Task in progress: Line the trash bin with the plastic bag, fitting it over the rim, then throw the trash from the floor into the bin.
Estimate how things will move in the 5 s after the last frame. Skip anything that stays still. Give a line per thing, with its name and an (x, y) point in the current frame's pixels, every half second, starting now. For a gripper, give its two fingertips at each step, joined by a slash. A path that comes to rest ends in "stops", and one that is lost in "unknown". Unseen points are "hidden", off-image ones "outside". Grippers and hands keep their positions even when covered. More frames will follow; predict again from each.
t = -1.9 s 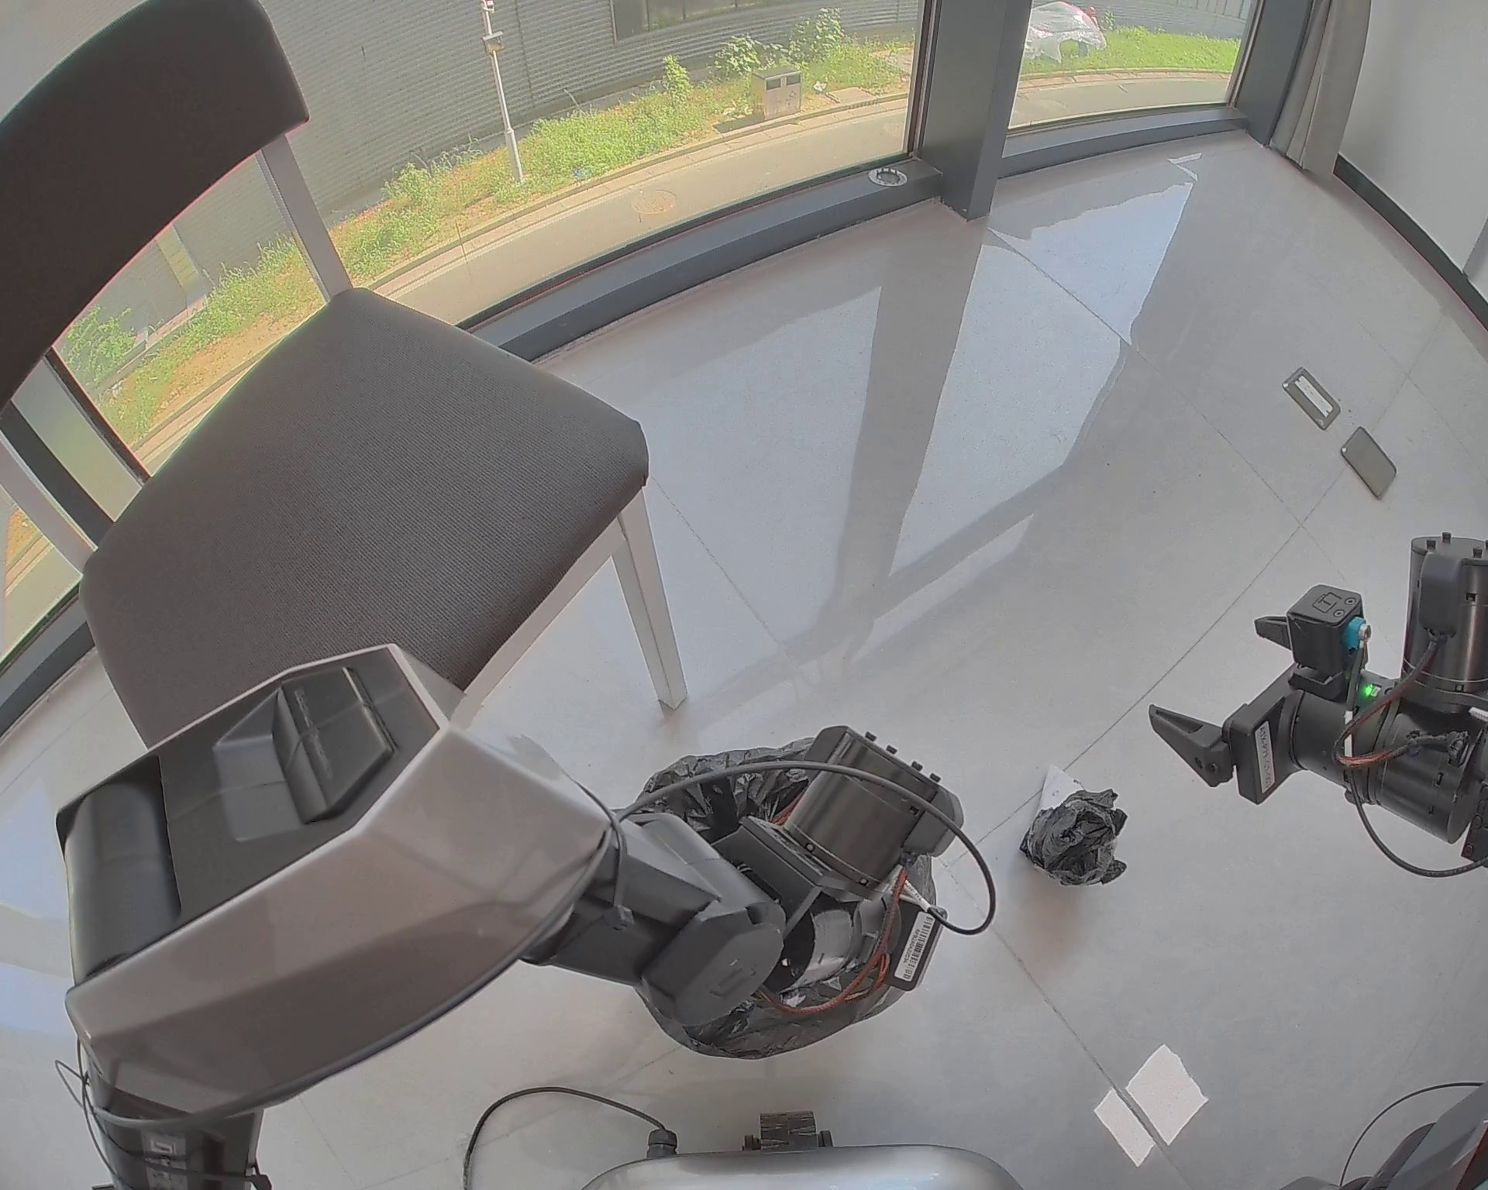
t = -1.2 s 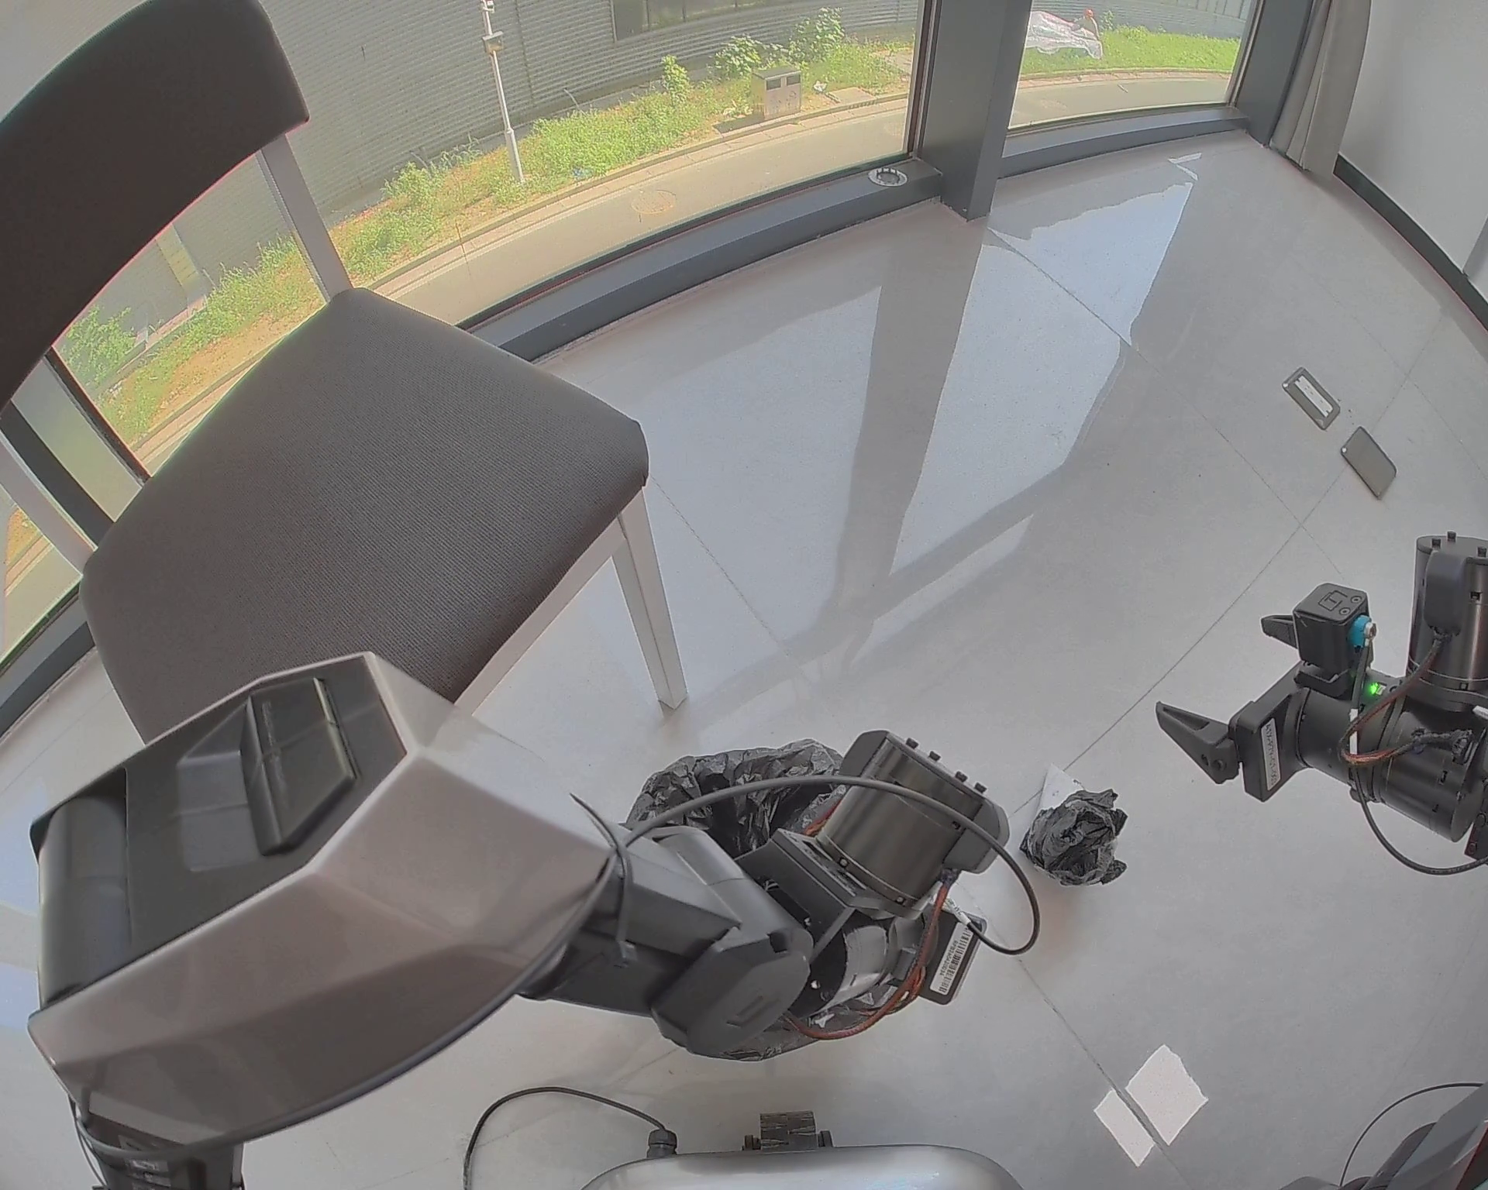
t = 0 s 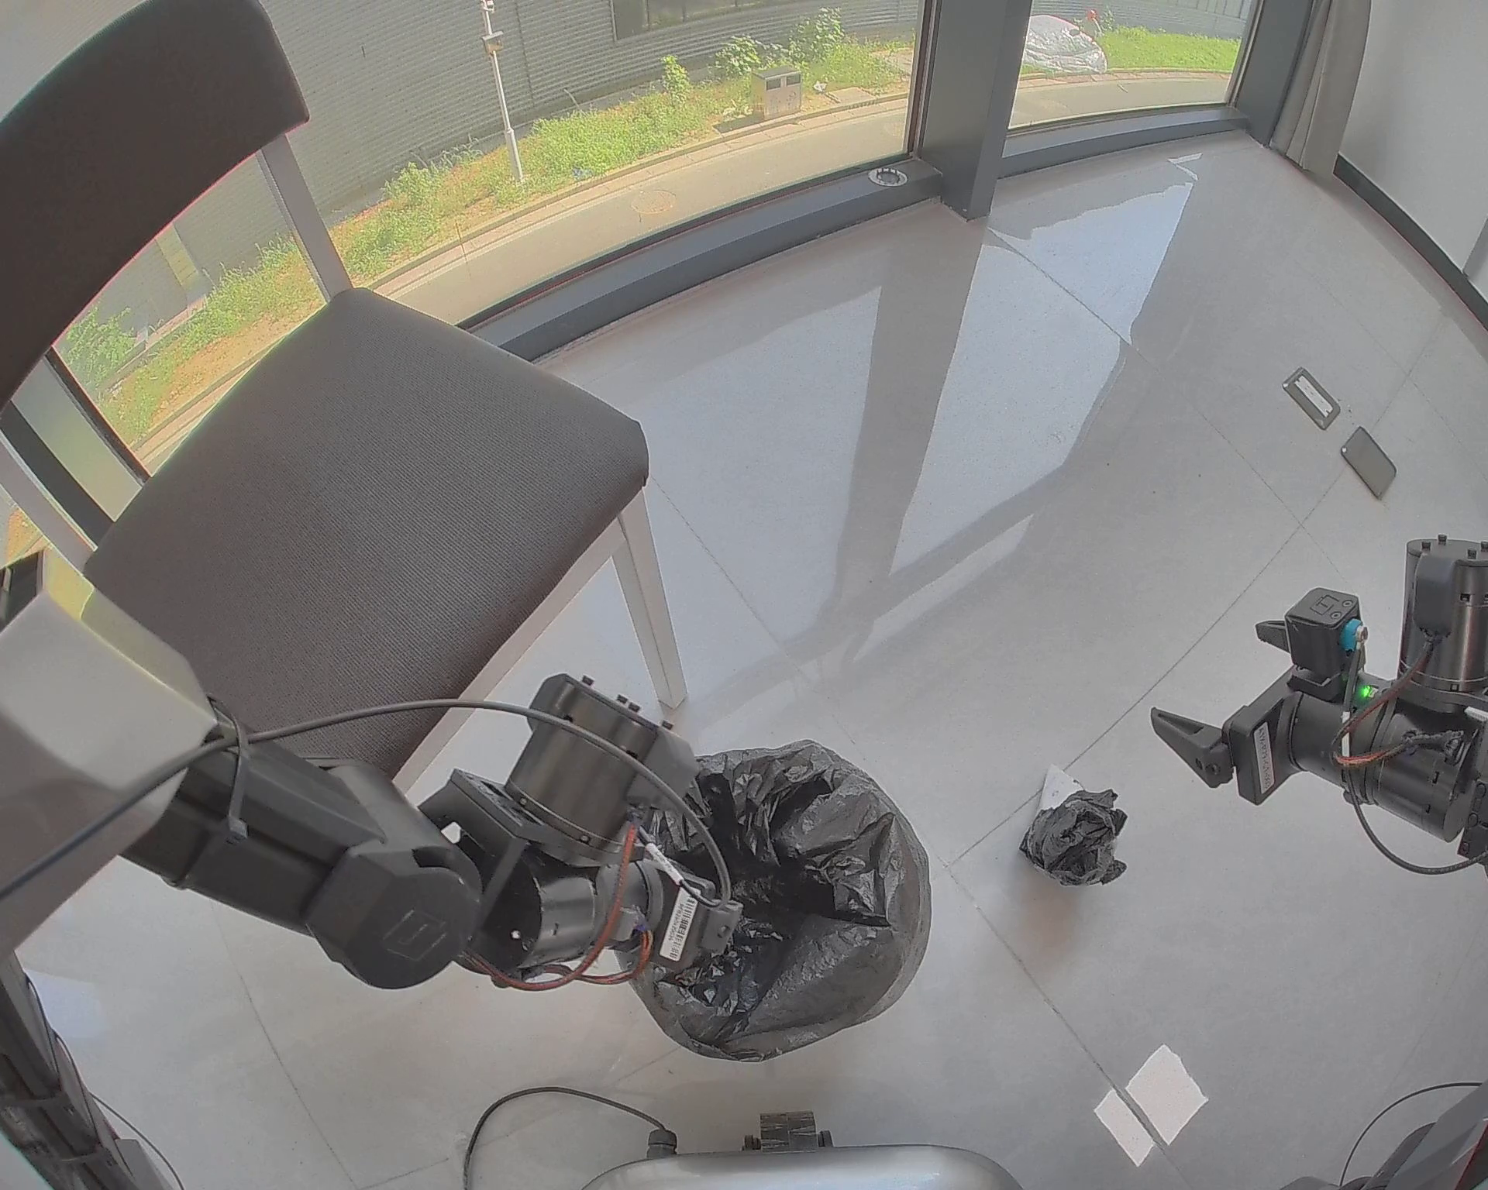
robot's left gripper: (601, 865)/(732, 917) (569, 866)/(696, 919) (601, 867)/(723, 920) (644, 889)/(681, 907) (629, 889)/(634, 892) (570, 897)/(575, 899) (547, 896)/(557, 901) (495, 868)/(612, 927) (503, 881)/(617, 940) (464, 893)/(574, 951) (444, 904)/(553, 963)

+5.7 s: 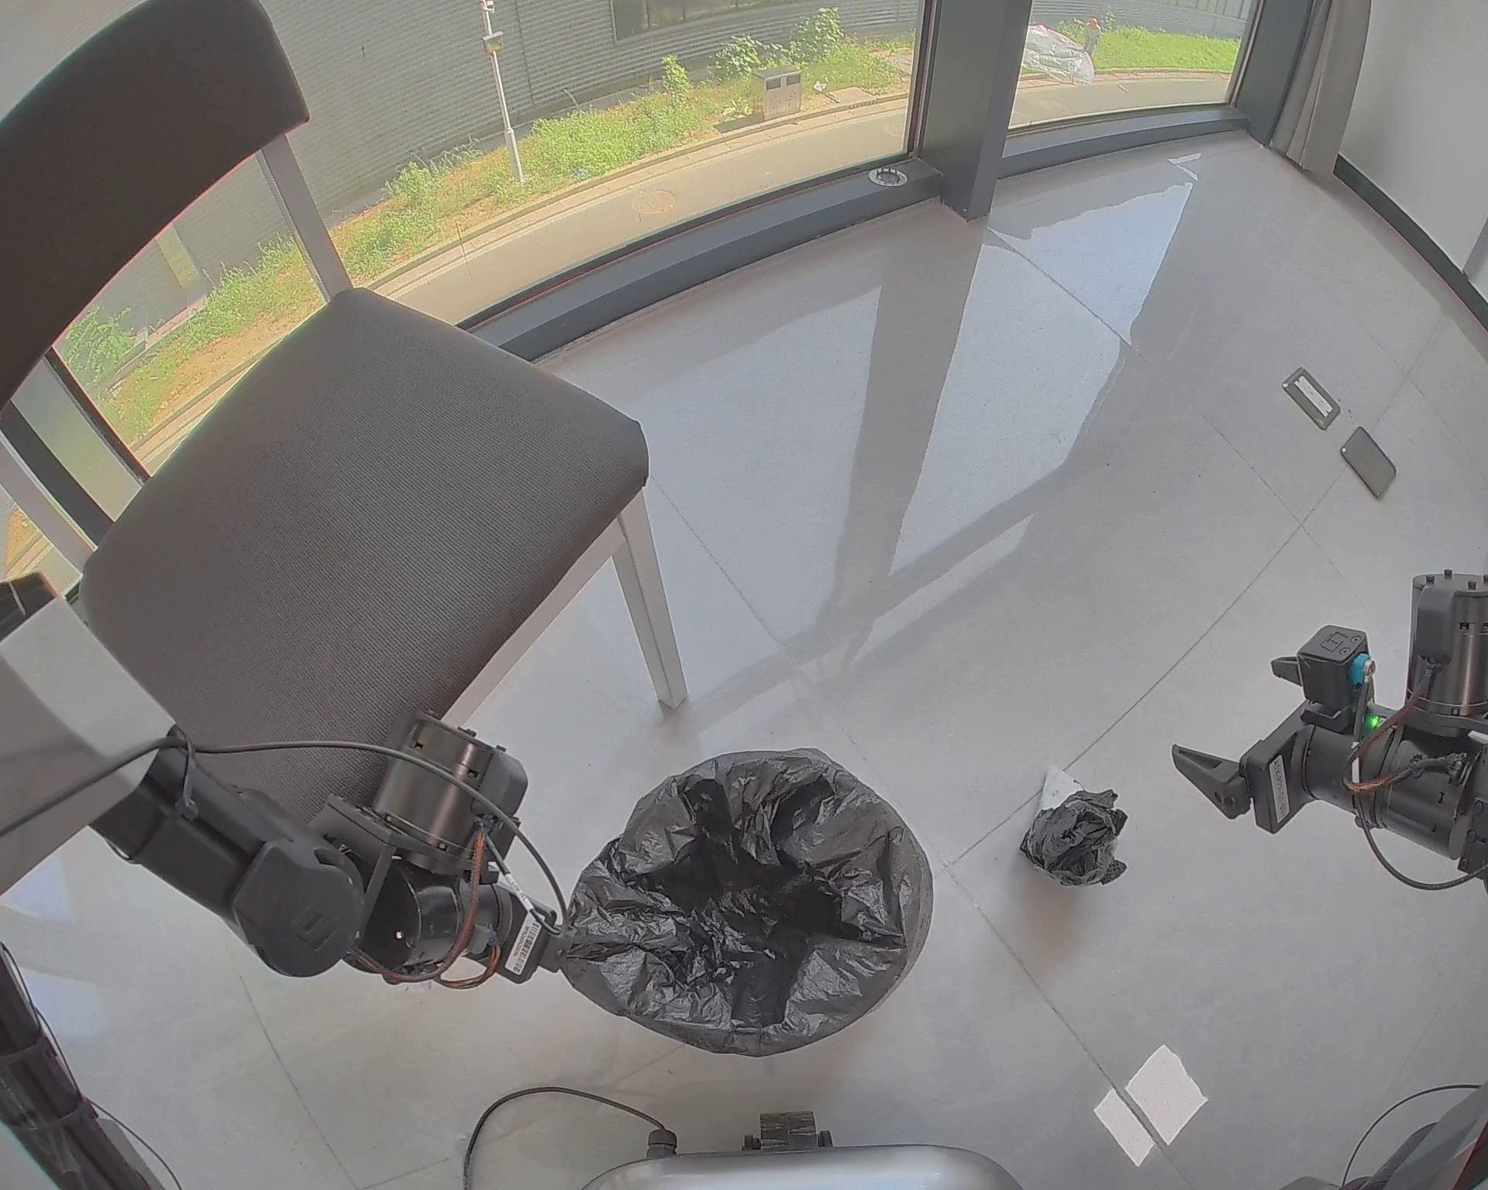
robot's left gripper: (454, 875)/(567, 939) (476, 894)/(584, 957) (493, 919)/(596, 981) (471, 934)/(573, 995) (460, 911)/(566, 971) (479, 845)/(590, 899) (485, 876)/(592, 928) (469, 904)/(574, 955) (448, 876)/(561, 932) (529, 827)/(655, 896) (580, 769)/(716, 843)
robot's right gripper: (1179, 751)/(1275, 673) (1182, 751)/(1277, 672) (1182, 750)/(1276, 671) (1180, 747)/(1275, 669) (1183, 747)/(1278, 670) (1183, 750)/(1277, 672) (1183, 750)/(1278, 673) (1184, 754)/(1278, 676) (1196, 781)/(1286, 707) (1165, 822)/(1248, 755) (1097, 816)/(1175, 761)

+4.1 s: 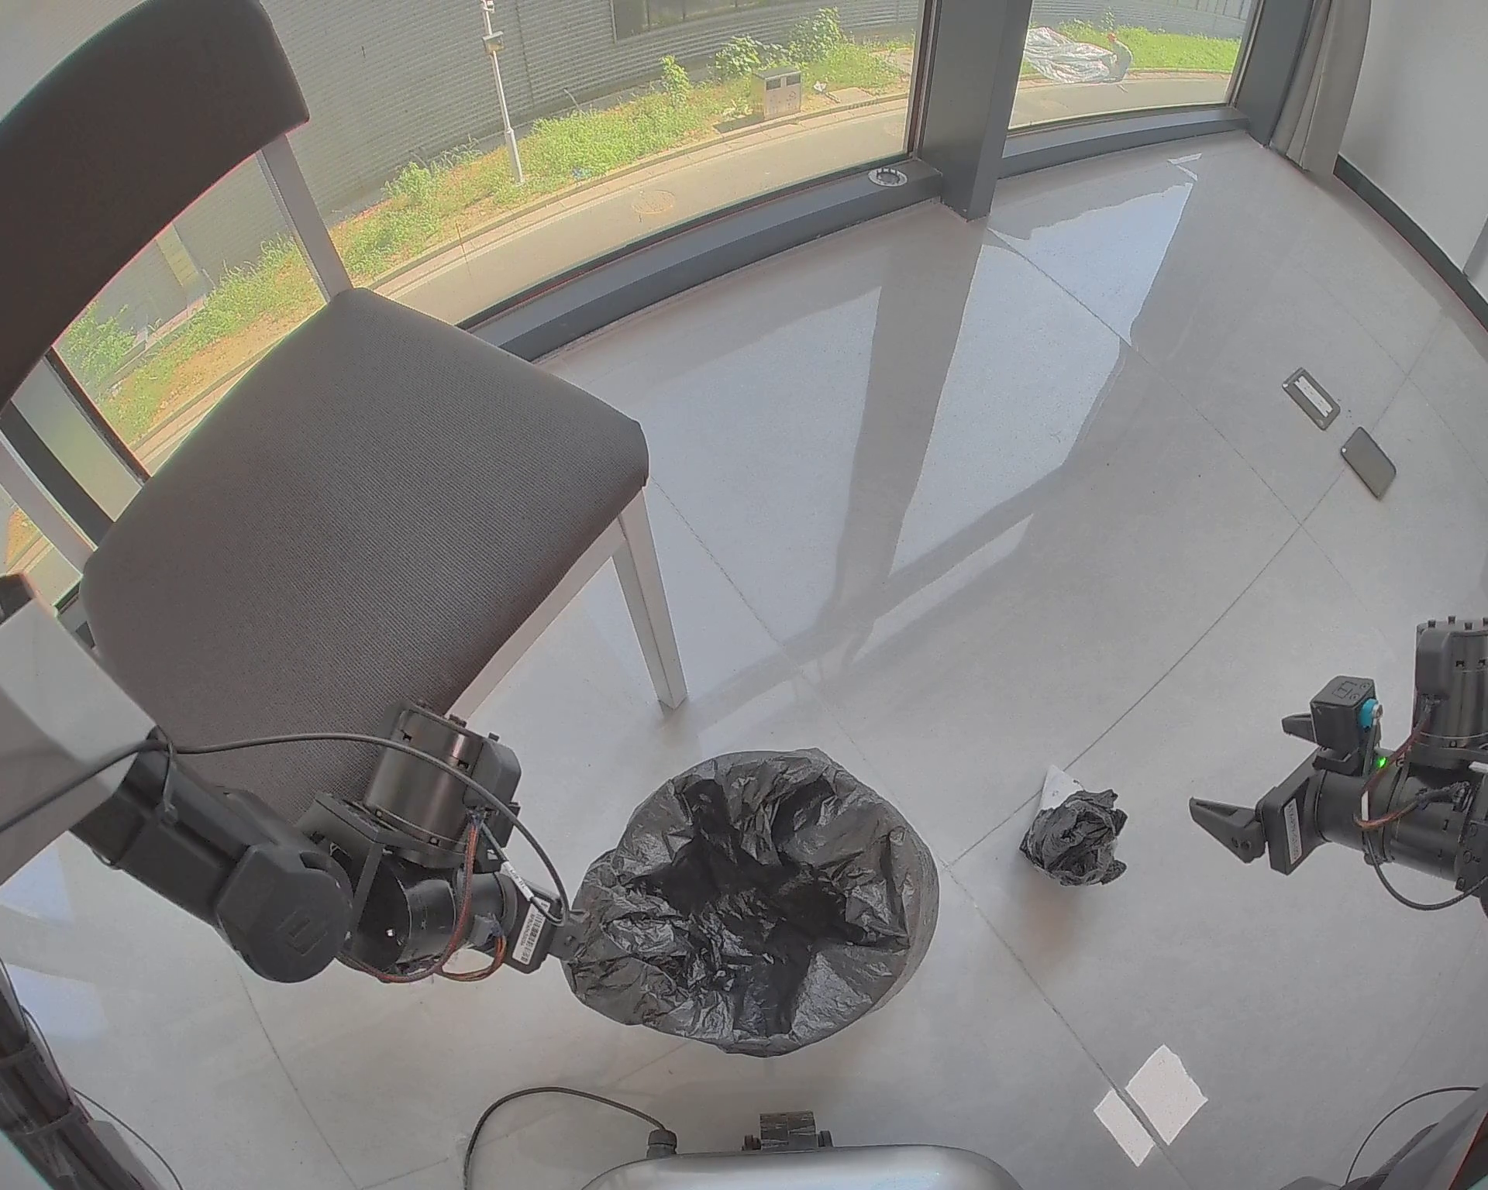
crumpled black and white trash: (1074, 832) (1074, 832) (1074, 832) (1074, 832) (1073, 832) (1071, 833) (1092, 827) (1099, 787) (1004, 839) (903, 886) (780, 911)
robot's left gripper: (463, 863)/(580, 922) (539, 819)/(667, 891) (585, 757)/(723, 831) (582, 737)/(721, 807) (569, 736)/(706, 804) (571, 732)/(708, 799) (587, 735)/(723, 801) (603, 707)/(746, 775) (507, 598)/(660, 659) (323, 504)/(459, 533) (236, 504)/(359, 526)
robot's right gripper: (1196, 806)/(1284, 733) (1152, 812)/(1235, 748) (1084, 811)/(1162, 758) (1052, 839)/(1126, 789) (1041, 847)/(1113, 802) (1076, 833)/(1080, 830) (1111, 823)/(1114, 821) (1138, 764)/(1142, 760) (1078, 886)/(1082, 878) (950, 875)/(954, 868) (783, 904)/(788, 898)

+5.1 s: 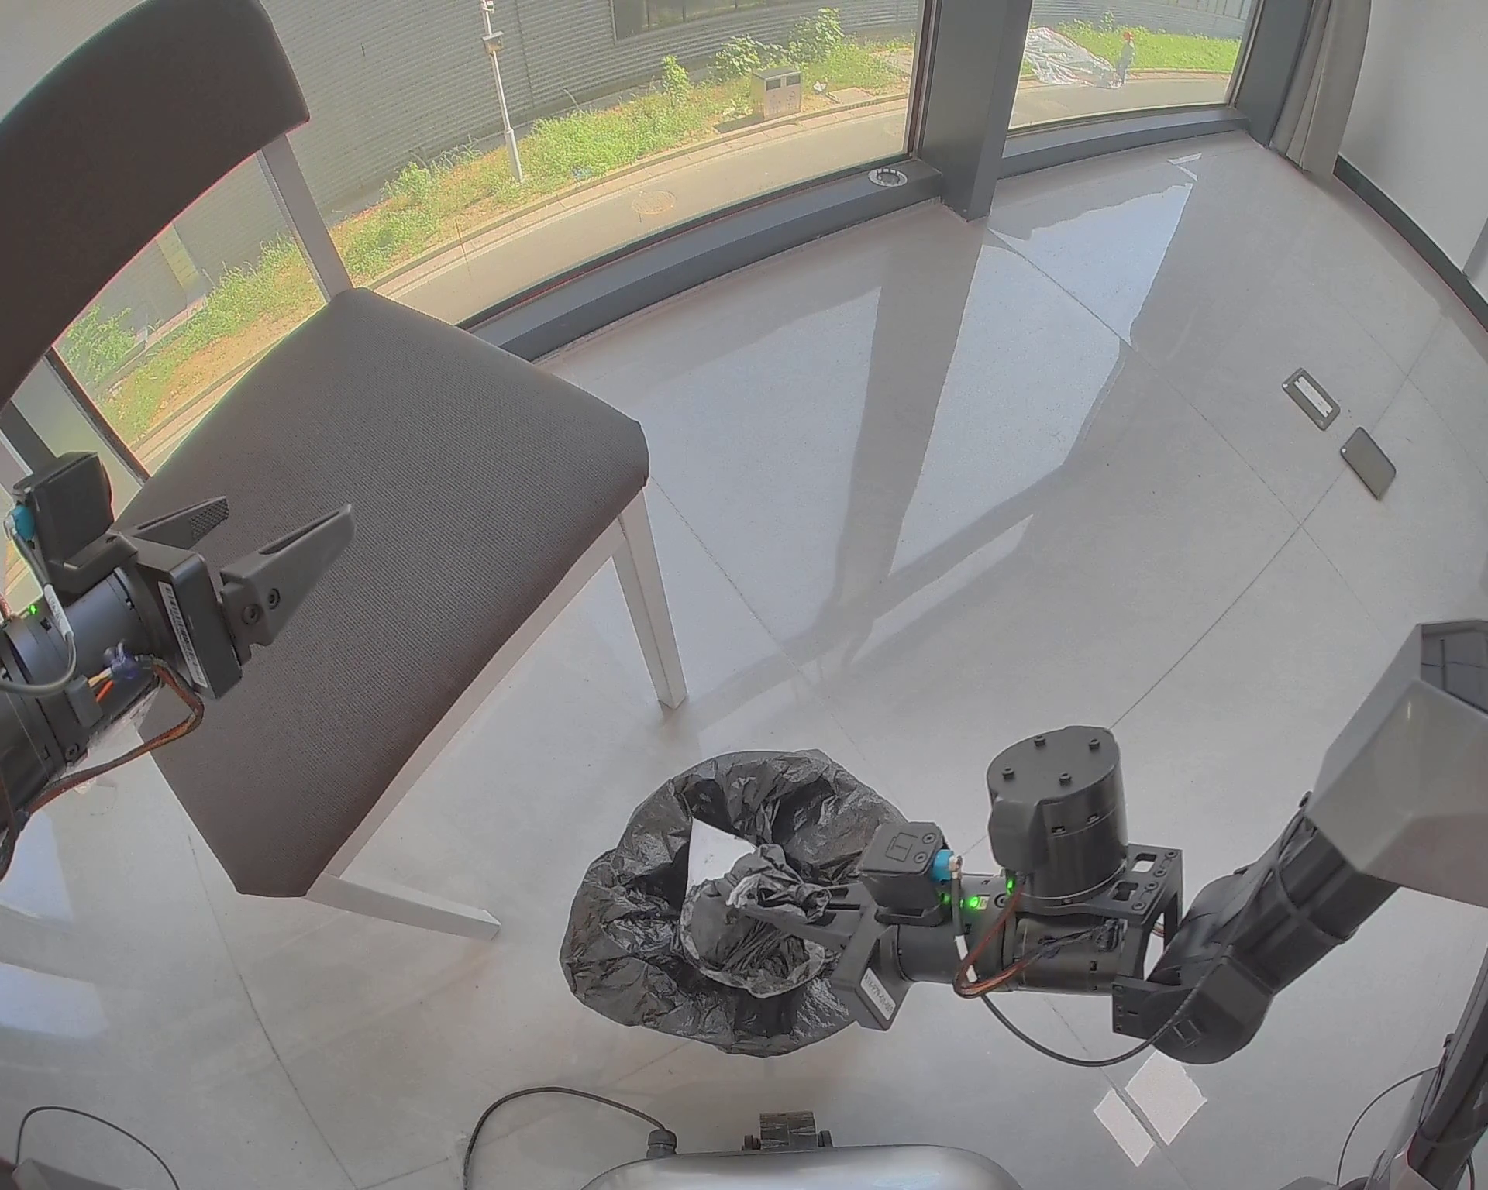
crumpled black and white trash: (756, 916) (774, 911) (786, 923) (786, 925) (786, 925) (786, 925) (786, 925) (786, 925) (784, 921) stops
robot's left gripper: (228, 506)/(350, 528) (218, 503)/(337, 523) (219, 525)/(338, 548) (196, 593)/(316, 619) (70, 661)/(183, 684) outside outside outside outside outside/(29, 1003) (66, 999)/(171, 1050)
robot's right gripper: (775, 916)/(779, 909) (794, 904)/(798, 899) (755, 940)/(827, 845) (779, 869)/(867, 778) (996, 639)/(1113, 570) (1317, 644)/(1414, 554) outside outside (1472, 920)/outside (1413, 986)/outside (1401, 999)/(1481, 942)

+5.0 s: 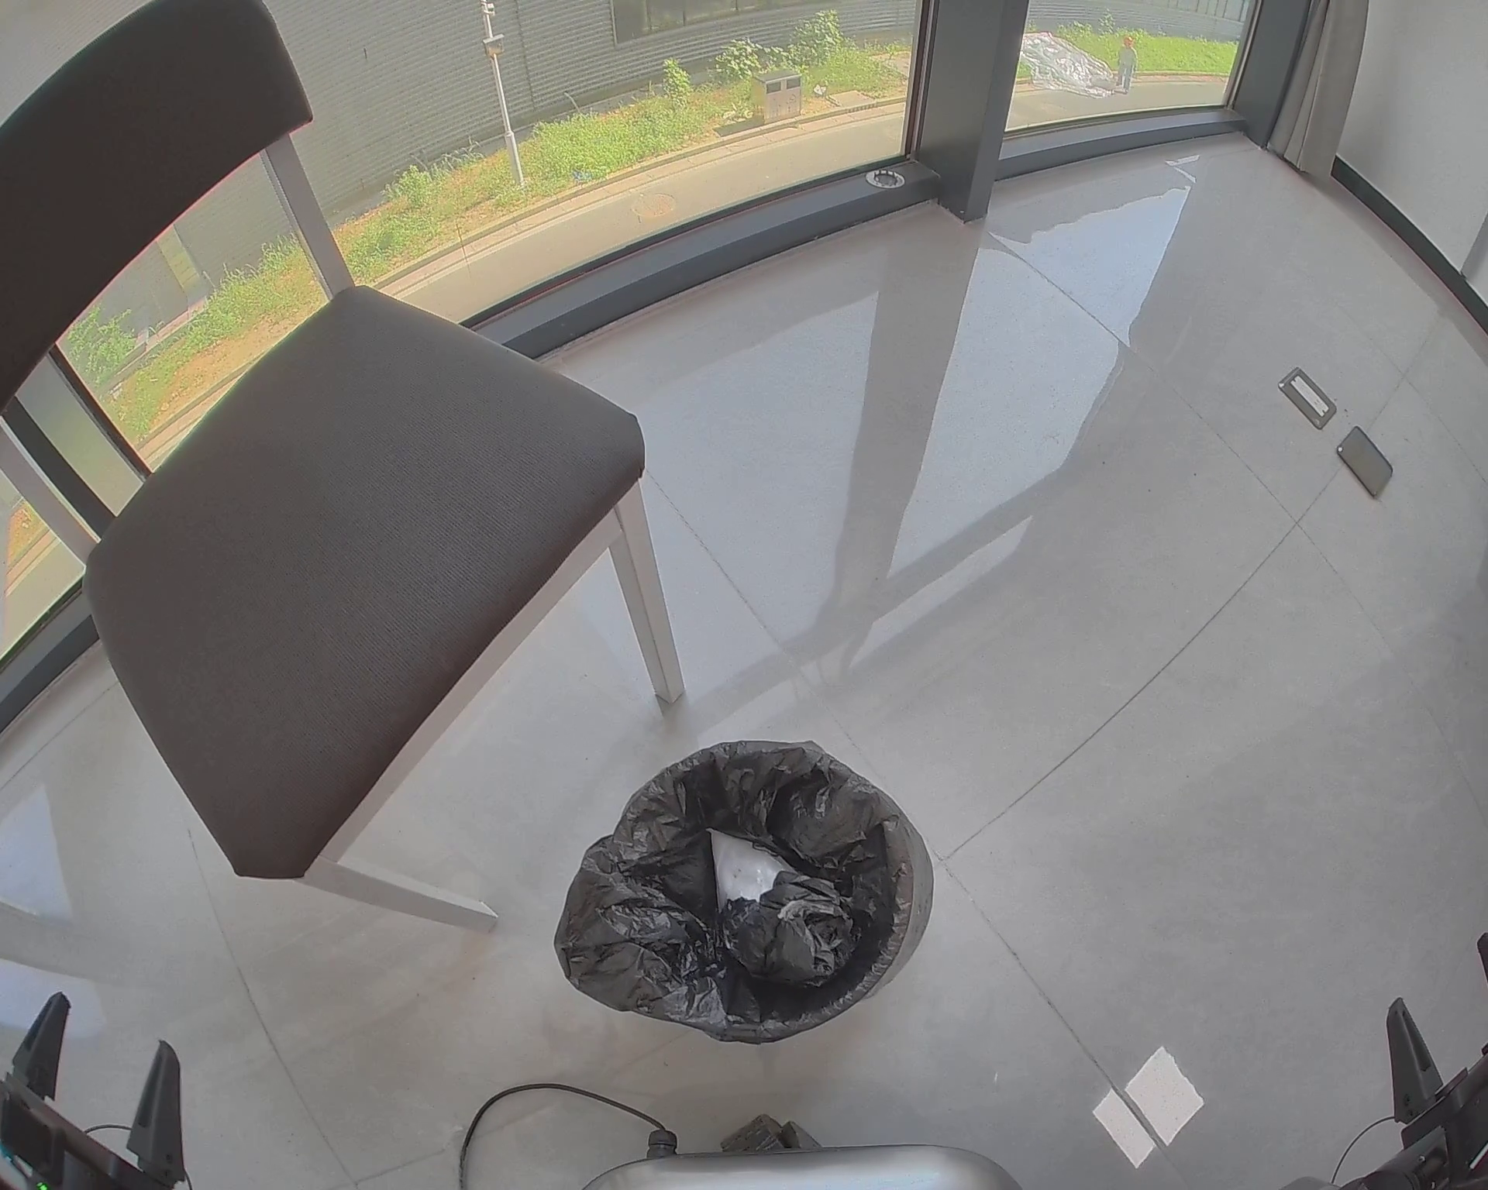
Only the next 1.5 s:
black plastic bin liner: (744, 892) (717, 866) (691, 839) (670, 818)
round trash bin: (767, 892) (741, 867) (716, 841) (695, 821)
crumpled black and white trash: (781, 913) (751, 888) (721, 862) (698, 841)

